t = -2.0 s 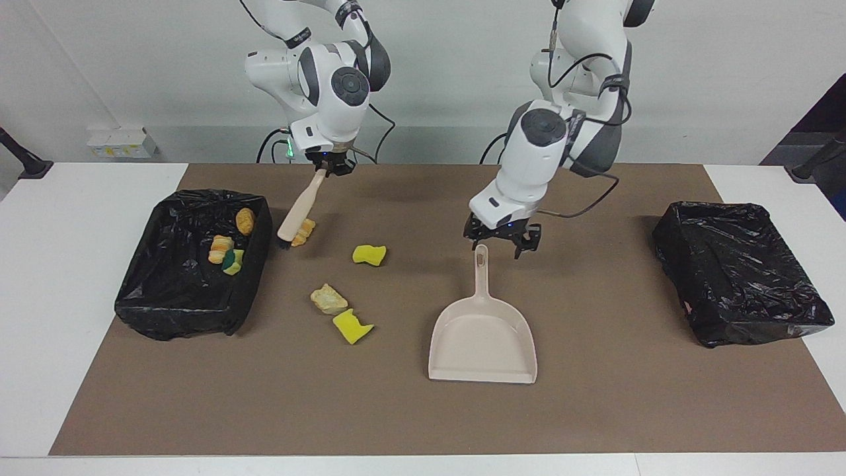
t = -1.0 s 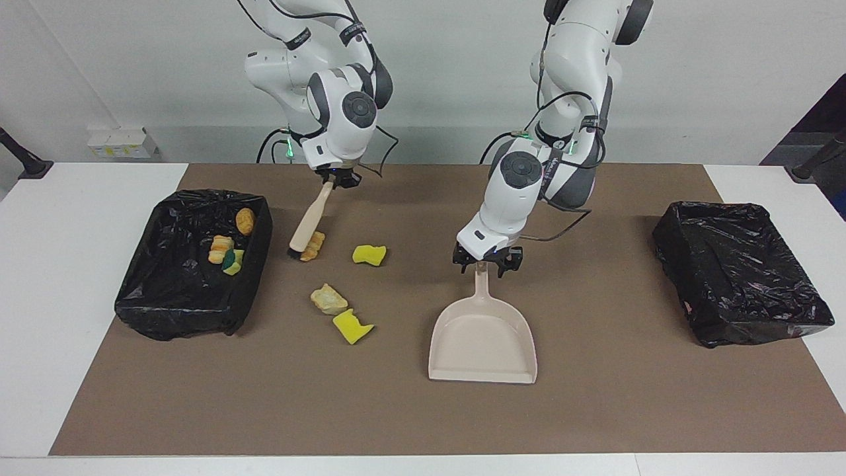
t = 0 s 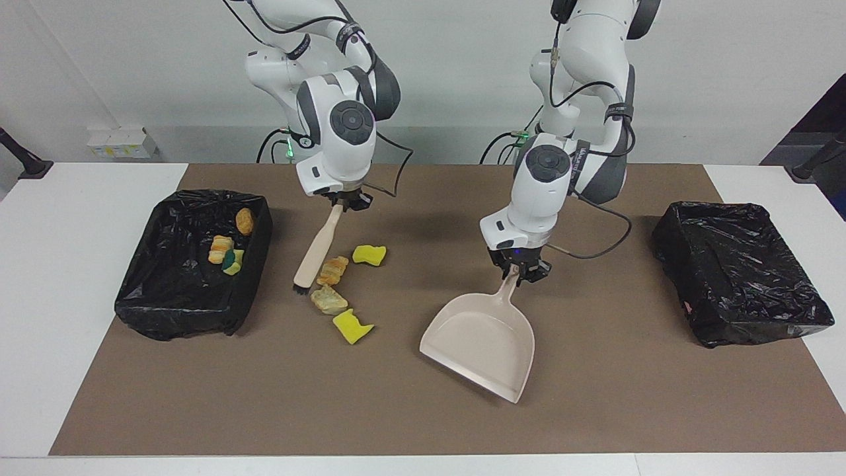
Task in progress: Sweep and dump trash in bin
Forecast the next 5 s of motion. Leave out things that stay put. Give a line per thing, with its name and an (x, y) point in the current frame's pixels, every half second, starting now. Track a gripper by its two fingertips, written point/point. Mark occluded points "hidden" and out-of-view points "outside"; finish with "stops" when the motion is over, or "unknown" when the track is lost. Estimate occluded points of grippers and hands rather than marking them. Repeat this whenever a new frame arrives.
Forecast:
beige hand brush: (316, 250) (311, 266) (355, 263) (410, 253) (449, 236) (475, 216) (455, 224) (378, 270) (334, 313) (363, 316) (421, 275)
beige dustpan: (481, 340) (503, 286) (501, 264) (502, 255) (502, 251) (502, 251) (502, 251) (502, 251) (502, 249) (502, 244) (502, 241)
small yellow sponge piece: (369, 254) (369, 254) (386, 251) (432, 240) (449, 231) (445, 230) stops
notched yellow sponge piece: (352, 325) (352, 325) (365, 328) (365, 328) (365, 328) (365, 328) (365, 328) (365, 328) (365, 328) (384, 314) (439, 275)
golden croissant piece: (333, 270) (333, 270) (363, 265) (416, 259) (447, 248) (448, 247) (442, 253) (442, 253) (442, 253) (442, 253) (449, 246)
pale bread chunk: (328, 300) (326, 301) (372, 296) (431, 287) (470, 277) (489, 272) (493, 270) (494, 269) (495, 266) (493, 261) (492, 258)
robot's left gripper: (506, 278)/(518, 283) (557, 244)/(565, 254) (555, 232)/(561, 243) (553, 225)/(558, 234) stops
robot's right gripper: (336, 205)/(345, 210) (319, 220)/(329, 223) (356, 220)/(365, 221) (408, 214)/(417, 214) (447, 200)/(456, 199) (470, 179)/(479, 178) (456, 173)/(466, 172) (365, 237)/(376, 236) (299, 274)/(310, 272) (343, 278)/(353, 276) (405, 235)/(415, 233)

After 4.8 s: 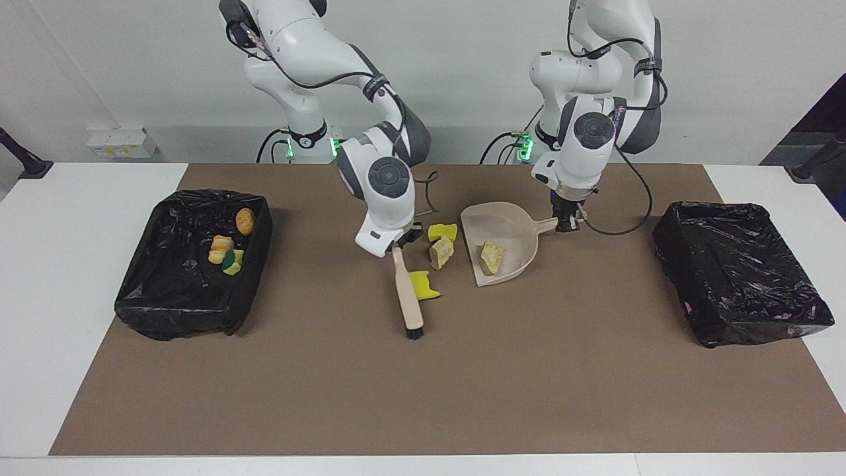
beige hand brush: (406, 291) (452, 244) (472, 221) (449, 205) (404, 206) (427, 211) (469, 215) (479, 215) (472, 217) (453, 214) (433, 226)
beige dustpan: (502, 241) (502, 241) (502, 241) (508, 235) (509, 233) (509, 233) (509, 233) (511, 237) (520, 247) stops
small yellow sponge piece: (443, 233) (438, 224) (442, 220) (443, 219) (443, 219) (444, 219) hidden (476, 222) (481, 238) (473, 238) (466, 238)
notched yellow sponge piece: (422, 286) (473, 253) (492, 246) (494, 241) (493, 238) (493, 238) (493, 238) (499, 242) (502, 254) stops
golden croissant piece: (442, 253) (465, 234) (481, 220) (486, 216) (489, 213) (489, 213) (493, 213) (500, 218) (501, 230) stops
pale bread chunk: (492, 258) (492, 258) (507, 257) (509, 252) (509, 250) (509, 250) (509, 250) (513, 254) (525, 263) stops
robot's left gripper: (556, 221)/(560, 230) (556, 220)/(560, 230) (556, 220)/(560, 230) (561, 221)/(564, 231) (565, 222)/(566, 232) (565, 222)/(566, 232) (565, 222)/(566, 232) (567, 222)/(569, 232) (570, 223)/(575, 232) stops
robot's right gripper: (388, 251)/(397, 249) (439, 206)/(448, 205) (465, 182)/(475, 181) (442, 163)/(452, 162) (401, 166)/(410, 167) (427, 176)/(436, 177) (472, 181)/(481, 181) (480, 179)/(489, 179) (470, 180)/(480, 179) (444, 176)/(453, 175) (421, 191)/(430, 190)

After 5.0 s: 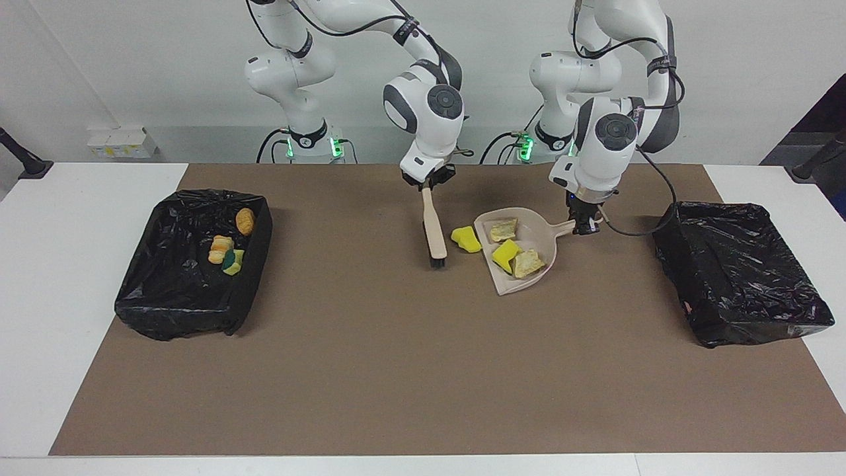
beige hand brush: (432, 226) (457, 220) (482, 213) (484, 213) (495, 215) (502, 214) (492, 208) (469, 202) (445, 205) (442, 200) (448, 197)
beige dustpan: (518, 247) (519, 246) (520, 245) (520, 245) (517, 245) (518, 247) (519, 250) (527, 254) (544, 263) (588, 269) (678, 269)
small yellow sponge piece: (465, 238) (481, 235) (497, 233) (500, 233) (507, 239) (511, 243) (502, 243) (500, 246) (519, 258) (564, 273) (653, 282)
notched yellow sponge piece: (505, 254) (507, 253) (509, 253) (510, 253) (513, 255) (518, 259) (517, 261) (524, 265) (546, 274) (597, 283) (691, 283)
golden croissant piece: (501, 229) (508, 229) (515, 229) (517, 229) (522, 231) (526, 234) (523, 235) (525, 238) (541, 246) (579, 253) (656, 255)
pale bread chunk: (527, 263) (526, 263) (525, 263) (525, 263) (526, 266) (530, 268) (532, 271) (541, 275) (563, 283) (615, 288) (711, 284)
robot's left gripper: (572, 223)/(577, 233) (574, 224)/(577, 234) (573, 224)/(577, 234) (573, 224)/(577, 234) (572, 224)/(576, 233) (572, 223)/(577, 233) (571, 223)/(576, 233) (572, 224)/(577, 233) (580, 225)/(587, 235) (608, 217)/(619, 224) (673, 205)/(686, 210)
robot's right gripper: (421, 190)/(430, 189) (455, 191)/(463, 189) (473, 180)/(482, 179) (475, 180)/(484, 179) (486, 181)/(495, 180) (494, 181)/(503, 180) (484, 175)/(493, 174) (463, 166)/(472, 165) (434, 173)/(442, 172) (437, 169)/(446, 169) (445, 169)/(453, 170)

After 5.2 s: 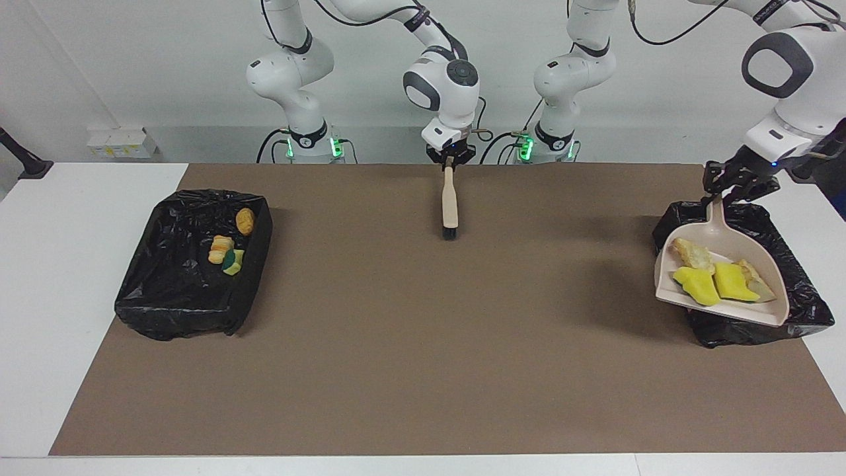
beige dustpan: (720, 268) (785, 249) (785, 230) (795, 234) (802, 237) (800, 220) (725, 226) (636, 257) (538, 279) (469, 307) (444, 309)
small yellow sponge piece: (695, 284) (757, 262) (741, 232) (707, 238) (714, 243) (706, 247) (706, 247) hidden (706, 247) stops
notched yellow sponge piece: (734, 282) (803, 262) (787, 245) (738, 257) (734, 265) (732, 262) hidden (734, 257) stops
golden croissant piece: (693, 255) (761, 237) (765, 217) (738, 227) (731, 229) (742, 233) hidden (742, 229) stops
pale bread chunk: (755, 280) (827, 261) (817, 247) (762, 260) (756, 271) (765, 271) stops
robot's left gripper: (704, 204)/(718, 207) (782, 185)/(798, 189) (823, 172)/(838, 178) outside outside outside (785, 158)/(801, 167) (651, 186)/(666, 191) (540, 216)/(554, 219) (461, 250)/(473, 252) (442, 254)/(454, 256)
robot's right gripper: (445, 170)/(453, 171) (435, 176)/(461, 178) (413, 188)/(448, 191) (340, 187)/(381, 191) (290, 182)/(335, 189) (259, 172)/(307, 178) (231, 172)/(280, 177) (225, 172)/(272, 178) (226, 172)/(273, 178) (222, 173)/(270, 178) (216, 173)/(263, 179)

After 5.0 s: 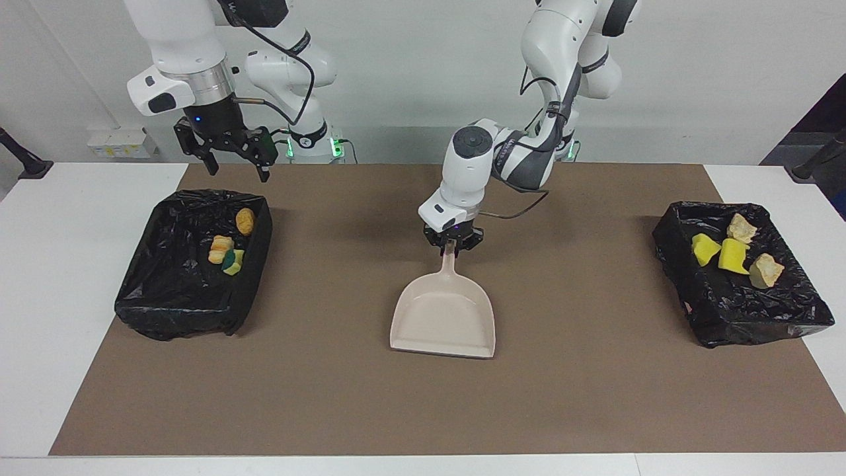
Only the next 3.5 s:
robot's left gripper: (443, 254)/(455, 256) (442, 256)/(464, 258) (501, 249)/(538, 247) (593, 228)/(632, 225) (635, 206)/(676, 202) (655, 167)/(700, 163) stops

